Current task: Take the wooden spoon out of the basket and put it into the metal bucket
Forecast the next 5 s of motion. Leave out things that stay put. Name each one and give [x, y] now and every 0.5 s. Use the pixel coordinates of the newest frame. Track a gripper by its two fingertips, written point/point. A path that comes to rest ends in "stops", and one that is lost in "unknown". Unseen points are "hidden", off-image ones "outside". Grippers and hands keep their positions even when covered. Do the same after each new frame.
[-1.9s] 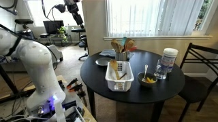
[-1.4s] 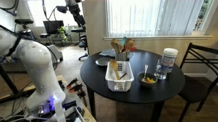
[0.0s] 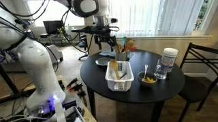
gripper: [112, 51]/[101, 50] [118, 55]/[108, 54] [121, 56]/[110, 55] [121, 55]/[110, 55] [122, 55]/[110, 54] [120, 59]/[109, 58] [126, 60]/[115, 62] [126, 61]/[116, 63] [122, 65]/[112, 66] [121, 70]/[111, 72] [120, 67]/[110, 69]

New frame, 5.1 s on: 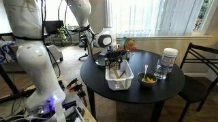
gripper: [119, 67]/[110, 69] [118, 66]/[109, 68] [116, 66]/[107, 69] [115, 66]/[107, 69] [115, 67]/[107, 71] [114, 68]/[108, 71] [112, 69]/[109, 71] [112, 69]/[112, 69] [114, 66]/[113, 66] stops

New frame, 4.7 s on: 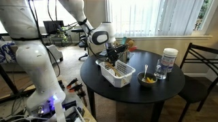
wooden spoon: [113, 69] [114, 69] [114, 69] [114, 70] [114, 70] [114, 70] [113, 68] [113, 62] [112, 55] [112, 50] [114, 48]
gripper: [114, 66]/[113, 66] [115, 66]/[111, 68] [115, 66]/[108, 69] [115, 68]/[107, 71] [116, 69]/[109, 72] [114, 70]/[111, 72] [114, 70]/[112, 71] [113, 66]/[110, 66] [114, 58]/[111, 58] [112, 48]/[110, 49] [115, 45]/[113, 46]

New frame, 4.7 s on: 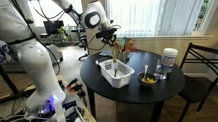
wooden spoon: [112, 48] [115, 47] [118, 43] [120, 39] [120, 40] [119, 41] [119, 42] [122, 35] [126, 30] [127, 34] [129, 36]
gripper: [113, 46]/[111, 47] [116, 45]/[114, 46] [119, 43]/[118, 44] [122, 39]/[120, 40] [121, 40]/[120, 41] [120, 42]/[119, 43] [120, 42]/[119, 43] [123, 38]/[122, 39] [127, 29]/[126, 30] [128, 34]/[127, 34] [130, 39]/[130, 40]

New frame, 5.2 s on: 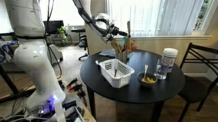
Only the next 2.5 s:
wooden spoon: [129, 36] [127, 31] [127, 31] [124, 32] [124, 34] [128, 42]
gripper: [130, 37]/[130, 37] [128, 31]/[127, 31] [128, 31]/[127, 31] [125, 32]/[124, 31] [124, 33]/[124, 32] [124, 34]/[123, 33]

